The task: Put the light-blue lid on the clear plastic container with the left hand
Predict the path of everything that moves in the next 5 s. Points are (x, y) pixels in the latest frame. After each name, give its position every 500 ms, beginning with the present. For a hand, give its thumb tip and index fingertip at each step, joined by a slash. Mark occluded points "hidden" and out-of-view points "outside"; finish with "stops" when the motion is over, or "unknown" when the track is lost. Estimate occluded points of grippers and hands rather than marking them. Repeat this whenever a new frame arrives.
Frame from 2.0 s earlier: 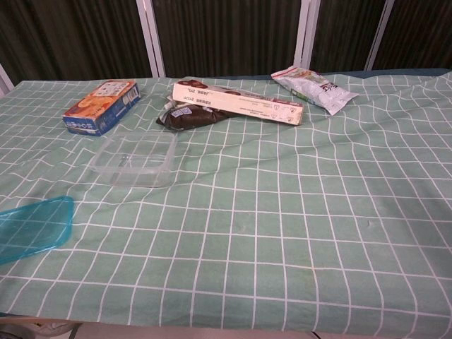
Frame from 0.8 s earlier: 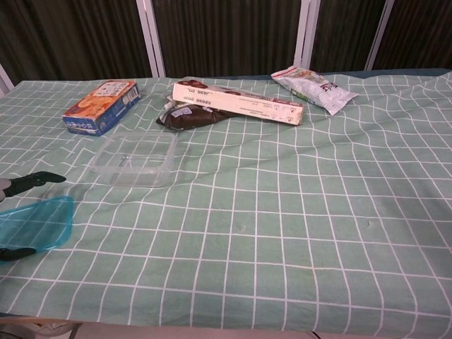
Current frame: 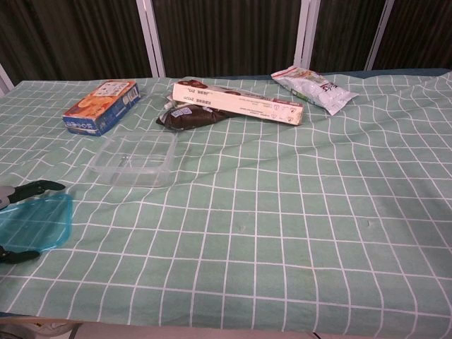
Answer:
light-blue lid: (22, 228) (17, 225) (2, 208) (23, 138) (92, 135) (114, 143) (124, 145) (131, 145) (136, 147) (133, 150) (131, 151)
left robot hand: (40, 254)/(65, 187) (36, 254)/(61, 189) (11, 239)/(38, 165) (26, 174)/(71, 99) (96, 161)/(137, 105) (119, 167)/(155, 114) (131, 167)/(165, 118) (138, 168)/(170, 117) (144, 169)/(177, 119) (141, 172)/(174, 124) (139, 173)/(171, 125)

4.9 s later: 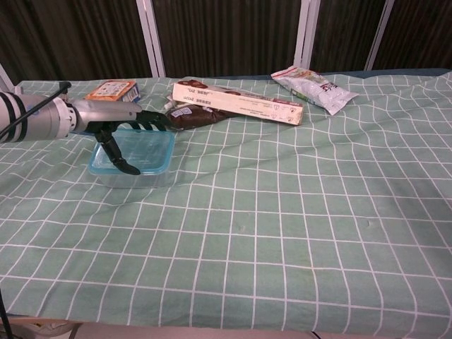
light-blue lid: (132, 151) (129, 152) (122, 150) (119, 148) (120, 147) (121, 146) (121, 146) (121, 147) (121, 146) (121, 145) (125, 148)
clear plastic container: (132, 159) (130, 160) (123, 157) (120, 155) (121, 155) (122, 155) (122, 155) (122, 155) (122, 154) (122, 154) (126, 156)
left robot hand: (140, 173)/(172, 125) (138, 173)/(168, 126) (131, 174)/(161, 125) (128, 172)/(157, 123) (128, 165)/(157, 116) (106, 162)/(133, 116) (94, 167)/(118, 128) (95, 168)/(117, 135) (98, 165)/(118, 139) (97, 165)/(117, 139) (96, 149)/(117, 133)

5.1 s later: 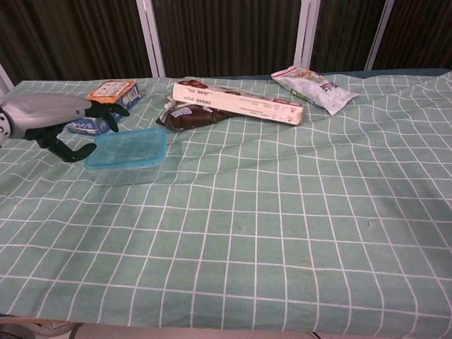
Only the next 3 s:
left robot hand: (95, 145)/(117, 131) (82, 171)/(105, 159) (83, 172)/(104, 161) (84, 173)/(104, 164) (87, 175)/(106, 167) (59, 163)/(81, 131) (16, 148)/(42, 79)

